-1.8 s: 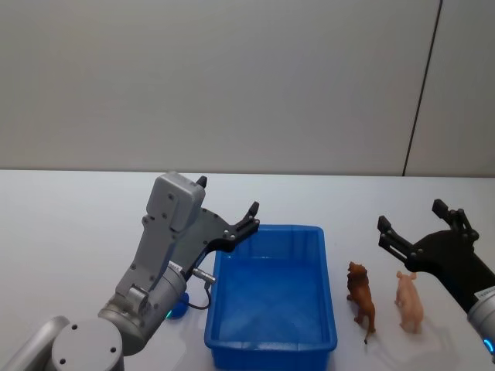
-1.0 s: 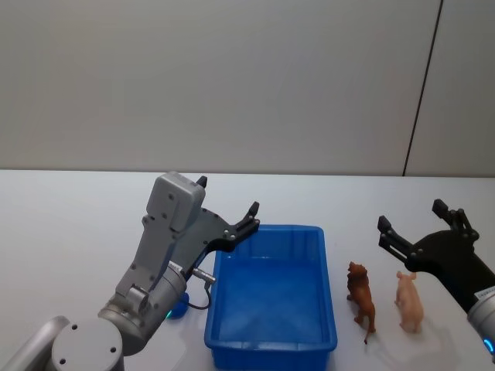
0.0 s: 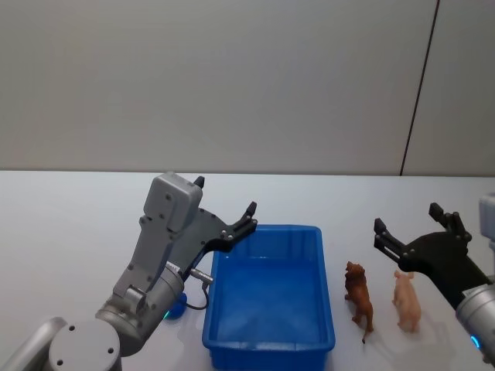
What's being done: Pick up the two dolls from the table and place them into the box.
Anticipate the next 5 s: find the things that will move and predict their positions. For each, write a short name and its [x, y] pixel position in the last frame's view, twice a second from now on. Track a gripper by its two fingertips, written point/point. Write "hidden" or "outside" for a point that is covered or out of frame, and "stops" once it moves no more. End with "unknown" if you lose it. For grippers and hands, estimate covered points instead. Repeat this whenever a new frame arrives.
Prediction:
pink toy pig: [408, 301] [408, 301] [408, 301] [408, 301] [408, 301] [408, 301] [407, 297] [406, 281] [390, 253] [347, 242] [293, 249]
robot's right gripper: [377, 227]/[428, 211] [381, 245]/[432, 231] [388, 270]/[438, 258] [394, 284]/[444, 275] [393, 297]/[441, 288] [385, 306]/[430, 297] [390, 308]/[414, 303] [395, 295]/[413, 291] [380, 262]/[398, 257] [338, 252]/[355, 245] [280, 267]/[295, 258]

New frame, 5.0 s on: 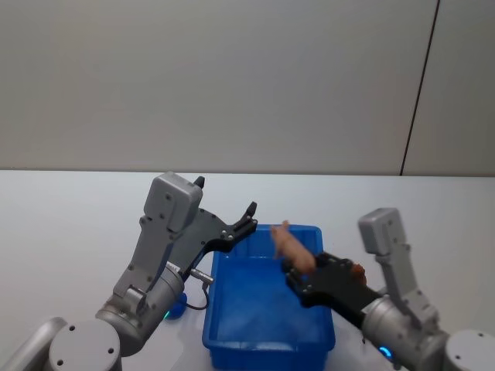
pink toy pig: [293, 249] [278, 281] [262, 313] [259, 319] stops
brown toy lion: [360, 295] [360, 295] [360, 295] [360, 295] [360, 295] [360, 295] [360, 295] [357, 291] [355, 269] [340, 241] [303, 229]
robot's right gripper: [280, 267]/[295, 258] [253, 279]/[283, 259] [269, 267]/[310, 245] [319, 261]/[364, 242] [349, 281]/[394, 264] [349, 297]/[393, 281] [340, 305]/[378, 292] [345, 306]/[364, 300] [351, 282]/[365, 278] [338, 248]/[353, 243] [298, 245]/[311, 239]

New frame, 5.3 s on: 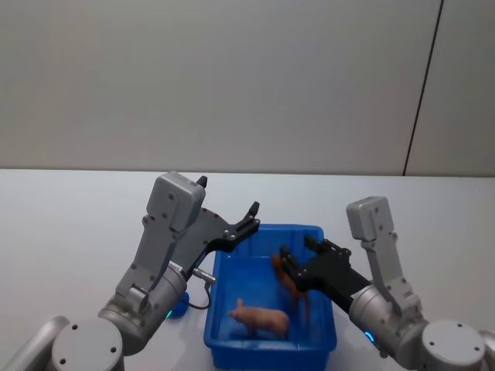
pink toy pig: [259, 319] [249, 321] stops
brown toy lion: [289, 278] [285, 301] stops
robot's left gripper: [200, 179]/[249, 203] [200, 179]/[249, 203] [200, 179]/[249, 203] [200, 179]/[249, 203] [200, 179]/[249, 203] [200, 179]/[249, 203] [190, 186]/[240, 209] [167, 209]/[215, 229] [151, 234]/[196, 252] [145, 250]/[187, 268] [145, 260]/[185, 278]
robot's right gripper: [281, 252]/[300, 243] [278, 250]/[317, 232] [319, 237]/[365, 222] [362, 238]/[412, 229] [380, 241]/[430, 233] [385, 241]/[436, 235] stops

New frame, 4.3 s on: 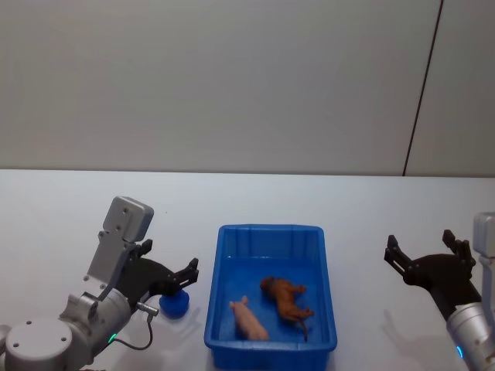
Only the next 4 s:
small round blue toy: [173, 301] [173, 301] [173, 301] [173, 301] [173, 301] [172, 295] [183, 257] [218, 223] [265, 222]
robot's left gripper: [146, 244]/[189, 261] [145, 257]/[185, 274] [148, 265]/[187, 283] [155, 275]/[186, 289] [162, 284]/[176, 290] [165, 280]/[174, 284] [180, 243]/[186, 246] [216, 209]/[219, 212] [257, 203]/[268, 214]

